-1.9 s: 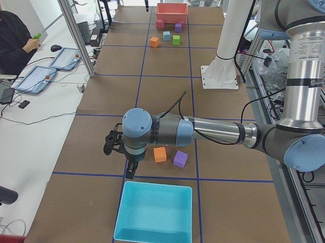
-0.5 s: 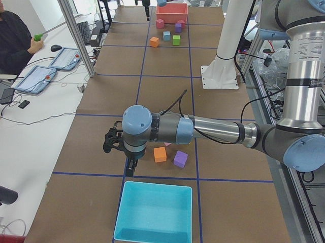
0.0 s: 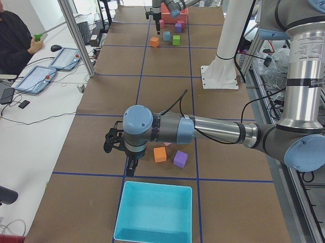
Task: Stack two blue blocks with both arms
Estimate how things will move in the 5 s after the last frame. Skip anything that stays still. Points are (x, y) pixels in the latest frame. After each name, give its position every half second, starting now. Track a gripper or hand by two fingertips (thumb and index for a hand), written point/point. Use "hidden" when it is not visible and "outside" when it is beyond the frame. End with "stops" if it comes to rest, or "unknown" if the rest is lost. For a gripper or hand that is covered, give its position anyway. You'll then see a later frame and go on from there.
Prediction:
light blue block: (167, 36) (167, 36) (167, 36) (167, 36) (167, 36) (167, 36) (166, 36) (164, 36) (162, 36) (161, 40) (161, 53)
person's hand: (38, 41)/(43, 43) (38, 41)/(43, 43) (38, 41)/(43, 43) (38, 41)/(43, 43) (43, 43)/(47, 43) (47, 45)/(51, 43) (51, 47)/(55, 44) (53, 48)/(58, 45) (55, 49)/(60, 47) stops
robot's left gripper: (131, 173)/(137, 153) (132, 173)/(137, 153) (132, 173)/(137, 153) (132, 173)/(137, 153) (132, 173)/(137, 153) (132, 173)/(137, 153) (131, 172)/(137, 152) (127, 159)/(131, 141) (126, 148)/(130, 133) (123, 147)/(126, 133) (124, 144)/(127, 131)
robot's right gripper: (159, 35)/(158, 31) (163, 38)/(162, 34) (164, 39)/(163, 34) (166, 39)/(165, 34) (166, 39)/(165, 35) (167, 39)/(166, 35) (167, 39)/(166, 36) (164, 35)/(163, 33) (158, 33)/(159, 29) (162, 45)/(162, 41) (162, 60)/(163, 56)

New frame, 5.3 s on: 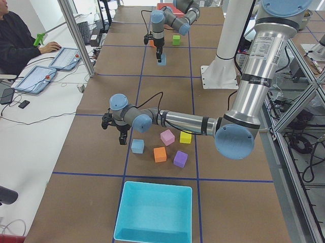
light blue block: (161, 60) (161, 65) (160, 69) (159, 72) stops
light blue block: (138, 146) (138, 146) (138, 146) (138, 146) (138, 146) (138, 143) (143, 117) (148, 92) (154, 72) (160, 63) (159, 63)
robot's left gripper: (125, 144)/(128, 131) (129, 150)/(131, 137) (131, 151)/(134, 139) (132, 151)/(135, 139) (133, 151)/(135, 140) (133, 149)/(135, 141) (132, 136)/(134, 129) (135, 97)/(136, 91) (152, 75)/(151, 71) (158, 67)/(157, 62) (157, 66)/(156, 62)
robot's right gripper: (159, 66)/(160, 62) (159, 71)/(160, 66) (159, 74)/(159, 70) (158, 75)/(159, 70) (158, 75)/(159, 70) (156, 73)/(157, 66) (152, 59)/(154, 53) (148, 37)/(149, 32) (143, 20)/(142, 15) (142, 14)/(141, 9) (142, 12)/(140, 8)

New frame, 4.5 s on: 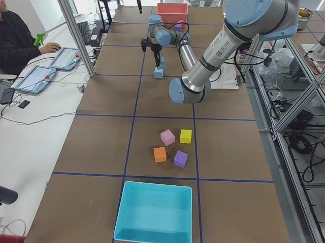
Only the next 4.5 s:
robot's left gripper: (158, 67)/(156, 63) (157, 66)/(156, 62) (156, 67)/(156, 63) (155, 69)/(155, 64) (155, 69)/(155, 63) (147, 71)/(147, 62) (133, 89)/(137, 78) (124, 122)/(130, 108) (115, 153)/(122, 136) (114, 167)/(122, 149)

